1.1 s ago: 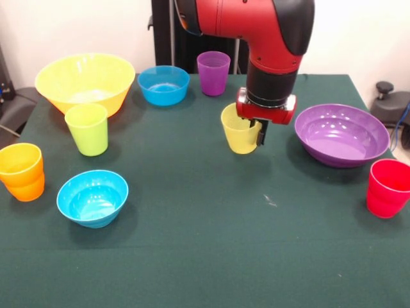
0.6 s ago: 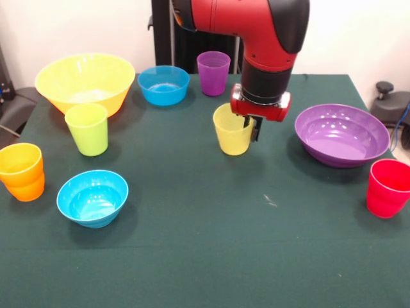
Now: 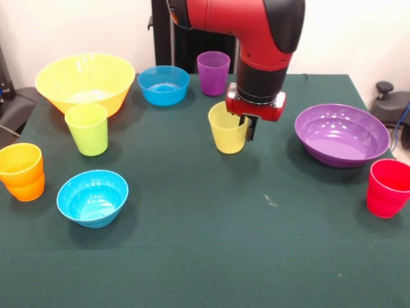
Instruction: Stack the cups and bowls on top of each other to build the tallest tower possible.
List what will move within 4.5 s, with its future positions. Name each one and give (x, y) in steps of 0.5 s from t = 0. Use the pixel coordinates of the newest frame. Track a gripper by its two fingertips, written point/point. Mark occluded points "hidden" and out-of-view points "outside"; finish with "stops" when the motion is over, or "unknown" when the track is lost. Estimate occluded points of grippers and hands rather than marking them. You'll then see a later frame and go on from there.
yellow plastic cup: (229, 127) (227, 128) (226, 137) (226, 138) (229, 141) (238, 143) (253, 145) (262, 152) stops
gripper: (247, 141)/(247, 141) (244, 144)/(244, 144) (242, 155)/(242, 155) (242, 157)/(242, 157) (243, 159)/(243, 159) (255, 157)/(255, 157) (272, 157)/(272, 157) (278, 170)/(278, 170) (279, 173)/(279, 173) (280, 174)/(280, 174)

